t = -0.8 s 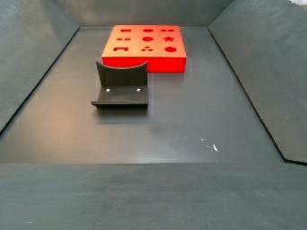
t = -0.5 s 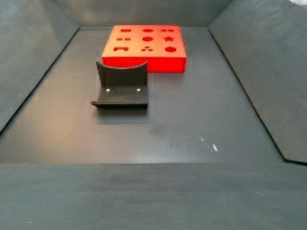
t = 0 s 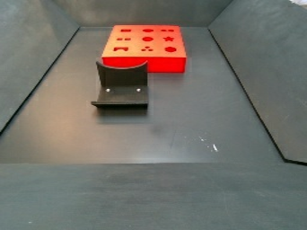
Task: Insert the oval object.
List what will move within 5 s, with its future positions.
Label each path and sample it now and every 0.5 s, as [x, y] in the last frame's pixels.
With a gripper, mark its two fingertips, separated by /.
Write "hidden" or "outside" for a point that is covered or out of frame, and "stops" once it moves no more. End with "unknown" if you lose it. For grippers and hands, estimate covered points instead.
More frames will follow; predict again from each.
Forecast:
orange oval peg: hidden hidden [138, 4] [139, 6] [137, 9] [137, 10] [142, 11] [146, 12] [146, 14] [147, 16] [148, 23]
robot gripper: outside outside outside outside outside outside outside [146, 5]/[146, 2] [145, 8]/[146, 6] [146, 12]/[147, 10] [148, 21]/[148, 19]

